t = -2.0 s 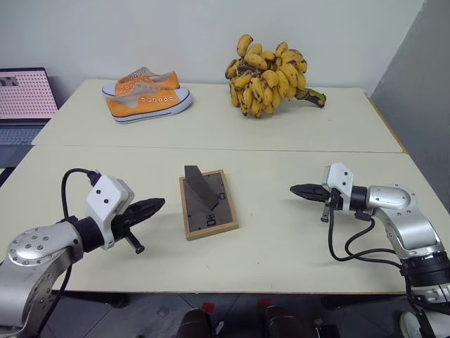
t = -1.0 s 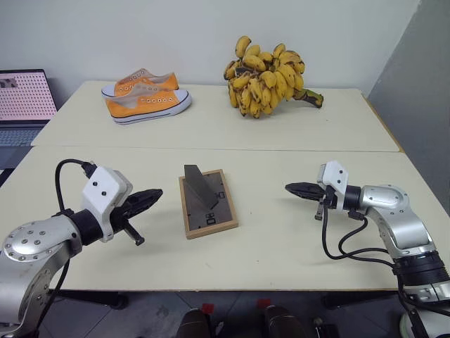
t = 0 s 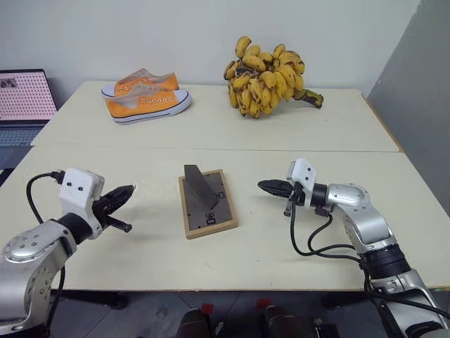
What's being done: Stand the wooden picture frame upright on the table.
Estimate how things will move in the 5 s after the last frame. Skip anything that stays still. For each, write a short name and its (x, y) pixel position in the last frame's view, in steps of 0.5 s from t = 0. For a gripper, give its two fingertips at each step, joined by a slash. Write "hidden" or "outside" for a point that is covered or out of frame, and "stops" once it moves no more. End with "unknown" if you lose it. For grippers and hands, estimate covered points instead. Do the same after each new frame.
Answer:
wooden picture frame: (208, 204) (208, 204) (208, 204) (208, 204) (208, 204) (212, 202) (212, 200) (213, 197) (215, 187) (213, 174) (228, 161)
left gripper: (134, 186)/(134, 188) (165, 213)/(165, 215) (171, 213)/(171, 215) (184, 222)/(182, 225) (197, 215)/(191, 222) (202, 212)/(196, 219) (207, 210)/(202, 216) (208, 207)/(203, 213) (208, 199)/(204, 204) (207, 188)/(203, 193) (218, 180)/(214, 184)
right gripper: (258, 183)/(258, 185) (265, 186)/(264, 188) (271, 190)/(271, 192) (266, 194)/(266, 196) (251, 194)/(250, 196) (239, 205)/(238, 207) (237, 204)/(236, 206) (238, 202)/(237, 204) (250, 188)/(247, 193) (276, 159)/(266, 170) (252, 149)/(245, 161)

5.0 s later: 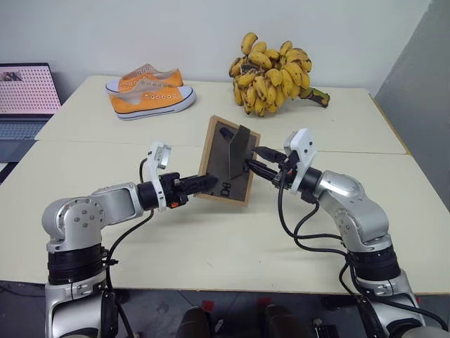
wooden picture frame: (228, 161) (219, 161) (224, 166) (234, 165) (241, 158) (242, 157) (241, 155) (239, 161) (224, 158) (228, 158) (229, 168)
left gripper: (218, 180)/(214, 184) (210, 179)/(206, 184) (212, 183)/(209, 188) (219, 182)/(216, 187) (226, 175)/(222, 180) (227, 174)/(223, 180) (223, 168)/(221, 176) (199, 153)/(210, 161) (167, 173)/(188, 186) (152, 184)/(176, 200) (151, 188)/(174, 204)
right gripper: (252, 149)/(245, 161) (272, 150)/(264, 163) (277, 148)/(276, 147) (268, 151)/(275, 130) (261, 156)/(266, 137) (261, 151)/(264, 139) (262, 143)/(263, 135) (260, 149)/(261, 142) (246, 160)/(246, 146) (241, 174)/(235, 180) (246, 187)/(239, 198)

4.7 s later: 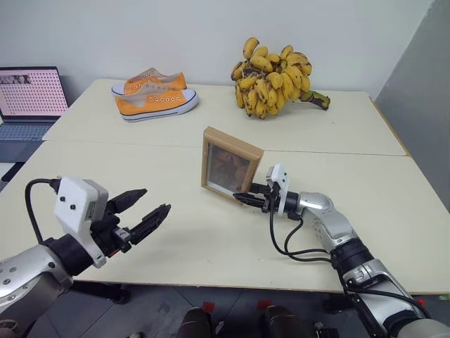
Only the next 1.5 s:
wooden picture frame: (229, 165) (228, 169) (228, 173) (226, 176)
left gripper: (147, 190)/(171, 206) (153, 187)/(176, 204) (160, 184)/(182, 202) (171, 179)/(191, 198)
right gripper: (240, 185)/(233, 195) (250, 188)/(243, 200) (260, 190)/(253, 205) (276, 192)/(269, 210)

